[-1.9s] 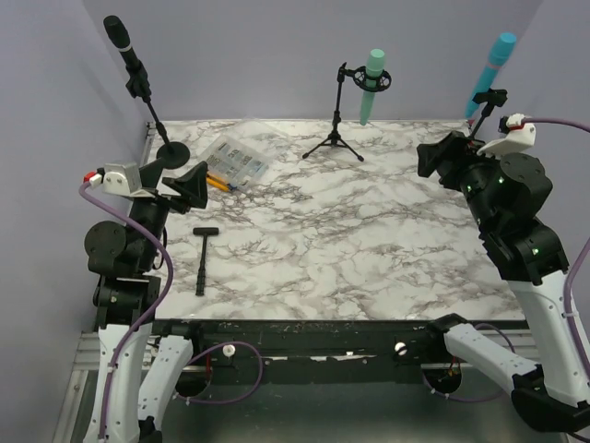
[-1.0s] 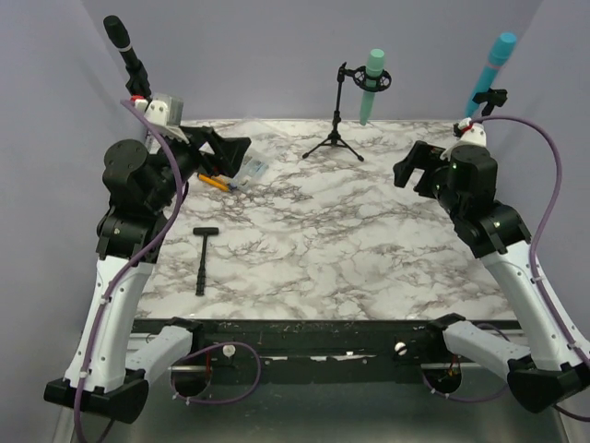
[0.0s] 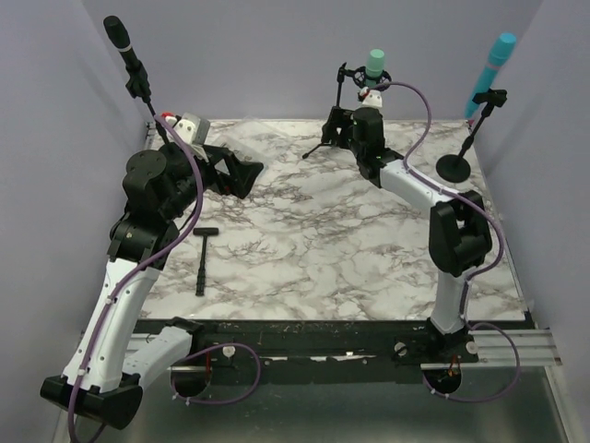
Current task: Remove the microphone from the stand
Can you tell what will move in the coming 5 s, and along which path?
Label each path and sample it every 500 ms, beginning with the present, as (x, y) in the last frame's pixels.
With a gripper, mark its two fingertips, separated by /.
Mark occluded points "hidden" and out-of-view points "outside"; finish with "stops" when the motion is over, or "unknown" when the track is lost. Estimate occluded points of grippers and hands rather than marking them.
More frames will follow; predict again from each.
mint green microphone: (372, 85) (375, 83) (372, 85) (368, 101) (364, 112) (355, 124) (330, 159) (304, 191) (289, 200) stops
black tripod stand with ring mount: (348, 109) (350, 107) (348, 109) (343, 122) (338, 136) (329, 157) (308, 193) (286, 225) (274, 232) stops
robot's left gripper: (232, 149)/(263, 163) (242, 153)/(272, 167) (242, 152)/(272, 167) (243, 153)/(274, 168) (244, 153)/(274, 168) (246, 154)/(276, 168) (233, 165)/(264, 177) (230, 171)/(262, 184) stops
robot's right gripper: (325, 127)/(354, 131) (321, 117)/(347, 120) (330, 119)/(341, 119) (331, 126)/(338, 125) (319, 149)/(326, 147) (307, 174)/(314, 173) (283, 227)/(290, 223) (265, 250)/(272, 245) (268, 280)/(284, 263) (295, 259)/(317, 238) (286, 205)/(316, 190)

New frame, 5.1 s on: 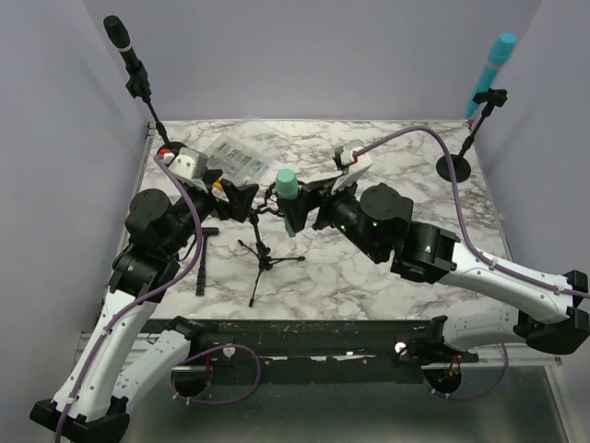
mint green microphone: (289, 200) (289, 200) (289, 200) (288, 200) (288, 196) (300, 134) (381, 130) (395, 146) (347, 155) (309, 167) (301, 183)
robot's right gripper: (279, 198)/(310, 183) (271, 194)/(299, 183) (275, 190)/(300, 180) (274, 185)/(298, 176) (276, 181)/(296, 172) (287, 114)/(312, 105) (384, 108)/(411, 105) (392, 128)/(415, 128) (347, 132)/(361, 135) (308, 152)/(316, 160) (307, 165)/(315, 174)

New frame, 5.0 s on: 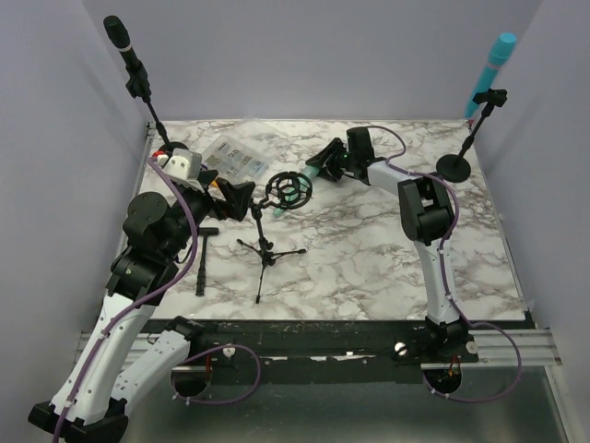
mint green microphone: (301, 185) (299, 184) (278, 175) stops
robot's left gripper: (221, 171)/(254, 181) (221, 171)/(254, 181) (220, 170)/(254, 181) (221, 171)/(254, 181) (229, 173)/(261, 185) (234, 175)/(265, 189) stops
robot's right gripper: (307, 165)/(315, 174) (308, 163)/(318, 175) (312, 170)/(327, 183) (329, 215)/(349, 225) (304, 247)/(318, 254) (281, 243)/(286, 251) (271, 246)/(272, 253) (267, 244)/(268, 249) (268, 244)/(268, 246) (269, 239)/(271, 239) (266, 231)/(270, 230)

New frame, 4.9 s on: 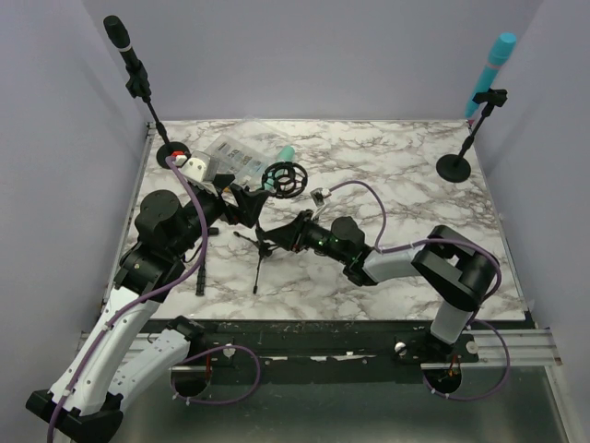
robot's left gripper: (237, 176)/(268, 190) (234, 175)/(266, 189) (233, 175)/(265, 189) (232, 175)/(264, 189) (232, 175)/(264, 189) (232, 175)/(264, 189) (232, 175)/(264, 189) (232, 175)/(264, 189) (232, 175)/(264, 189) (223, 175)/(256, 187) (189, 179)/(226, 182)
robot's right gripper: (267, 233)/(270, 232) (266, 230)/(270, 228) (262, 239)/(279, 235) (264, 230)/(271, 235) (260, 231)/(264, 236) (260, 234)/(261, 235) (262, 232)/(265, 232) (265, 228)/(269, 226) (267, 222)/(272, 219) stops

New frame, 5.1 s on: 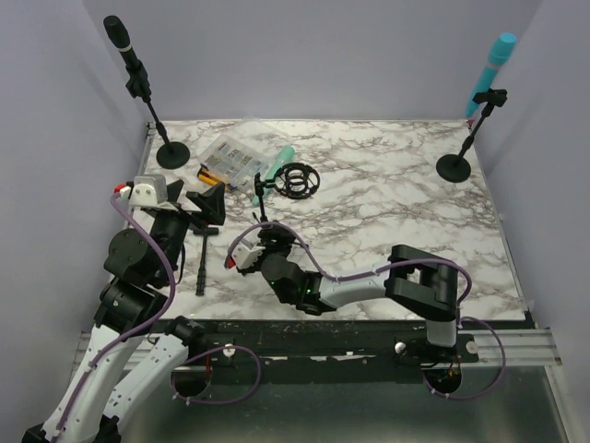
robot's left gripper: (186, 179)/(223, 181) (190, 178)/(227, 180) (233, 177)/(265, 187) (235, 175)/(267, 183) (233, 174)/(264, 177) (241, 177)/(261, 180) (222, 182)/(255, 187) (218, 177)/(251, 183) stops
robot's right gripper: (257, 243)/(272, 221) (282, 258)/(311, 237) (284, 239)/(307, 229) (285, 241)/(307, 230) (286, 244)/(309, 234) (289, 240)/(312, 233) (270, 237)/(286, 244) (265, 226)/(269, 235) (264, 223)/(265, 228) (263, 227)/(264, 228) (266, 228)/(268, 228)

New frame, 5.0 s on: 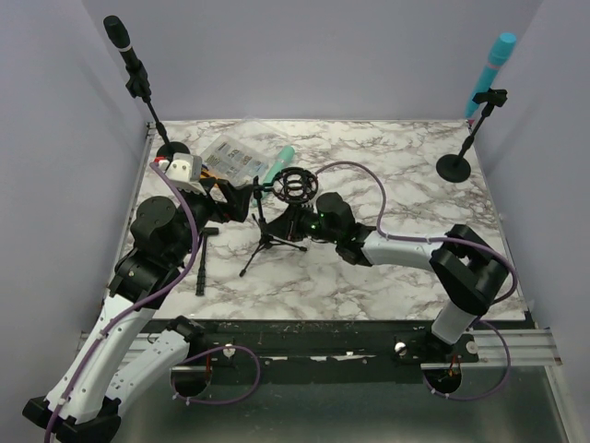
black tripod stand with ring mount: (275, 214) (275, 212) (287, 221) stops
robot's left gripper: (219, 178)/(252, 184) (221, 178)/(254, 184) (223, 178)/(256, 184) (241, 181)/(272, 191) (255, 187)/(284, 197) (253, 185)/(282, 195) (252, 186)/(282, 196) (255, 189)/(285, 200) (258, 188)/(288, 201) stops
robot's right gripper: (266, 228)/(268, 228) (265, 229)/(273, 225) (271, 246)/(288, 241) (285, 249)/(303, 248) (306, 254)/(328, 253) (337, 229)/(364, 230) (369, 211)/(402, 219) (442, 120)/(479, 137) (467, 67)/(503, 82) (470, 61)/(505, 75) (466, 72)/(498, 83)

